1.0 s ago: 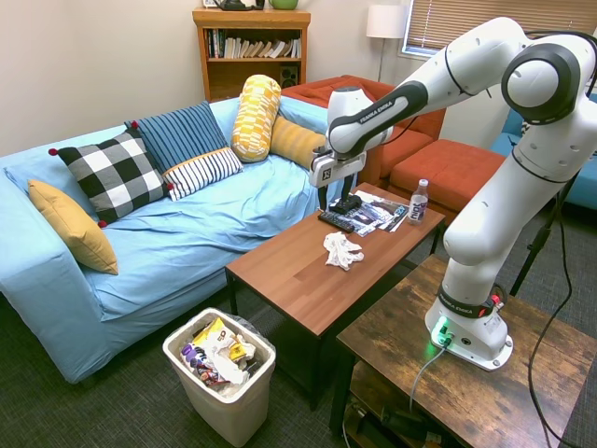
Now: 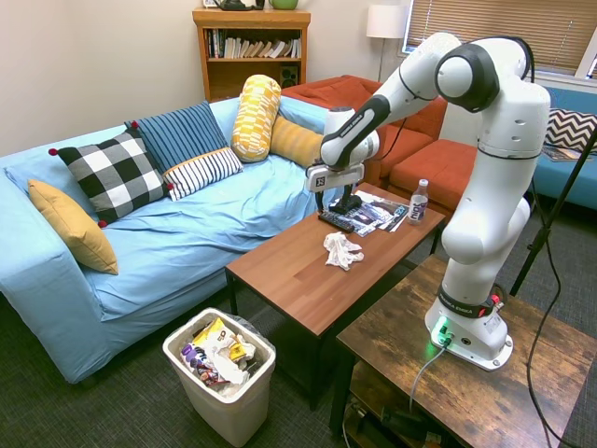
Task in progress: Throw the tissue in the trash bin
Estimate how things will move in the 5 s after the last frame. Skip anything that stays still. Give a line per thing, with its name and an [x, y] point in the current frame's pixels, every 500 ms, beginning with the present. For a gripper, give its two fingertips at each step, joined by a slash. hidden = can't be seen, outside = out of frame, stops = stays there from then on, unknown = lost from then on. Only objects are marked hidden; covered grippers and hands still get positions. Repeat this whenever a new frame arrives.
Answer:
crumpled white tissue: [342, 251] [342, 251] [342, 251] [342, 251] [342, 251] [342, 252] [341, 249] [323, 240] [292, 254] [259, 292] [231, 327]
robot gripper: [321, 214]/[345, 205] [322, 225]/[345, 218] [327, 238]/[349, 231] [331, 248]/[352, 241] [332, 251]/[351, 245] [336, 250]/[346, 247] [335, 246]/[341, 244] [317, 236]/[321, 234] [285, 248]/[289, 247] [251, 285]/[255, 284] [222, 318]/[226, 316]

